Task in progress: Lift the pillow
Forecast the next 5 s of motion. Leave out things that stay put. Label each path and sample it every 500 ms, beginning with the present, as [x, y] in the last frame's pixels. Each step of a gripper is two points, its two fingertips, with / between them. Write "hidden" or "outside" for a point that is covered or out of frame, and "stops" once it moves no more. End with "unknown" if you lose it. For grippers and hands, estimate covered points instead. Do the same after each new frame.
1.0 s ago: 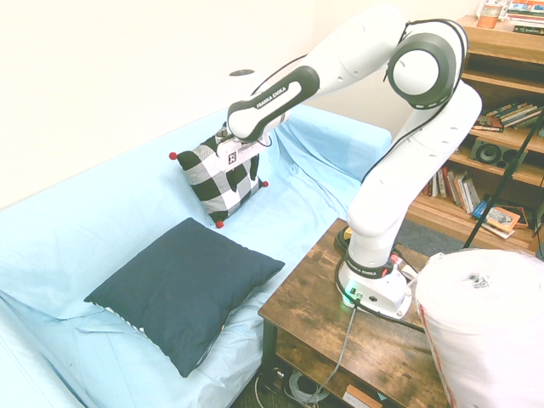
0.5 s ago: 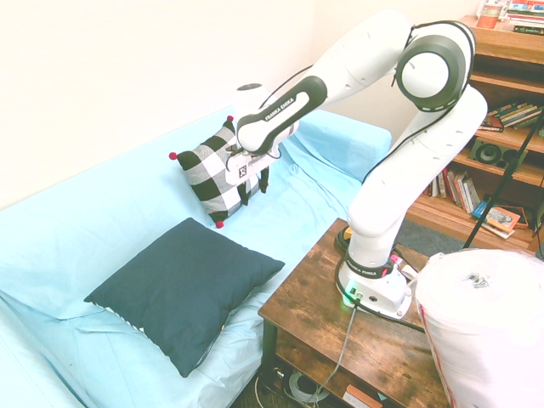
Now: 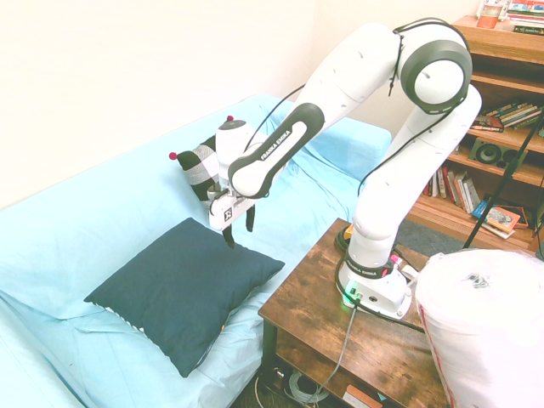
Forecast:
navy pillow with striped side: [183, 290] [183, 290] [183, 290] [183, 290] [182, 289] [174, 282] [158, 263] [140, 245] [128, 234] [120, 228] [114, 223]
robot gripper: [232, 247]/[250, 231] [231, 303]/[251, 285] [239, 324]/[257, 305] [241, 330]/[258, 311] [226, 322]/[245, 305] [207, 307]/[226, 291] [175, 272]/[196, 257] [148, 239]/[170, 225] [126, 217]/[150, 204] [109, 204]/[134, 191] [94, 193]/[121, 181]

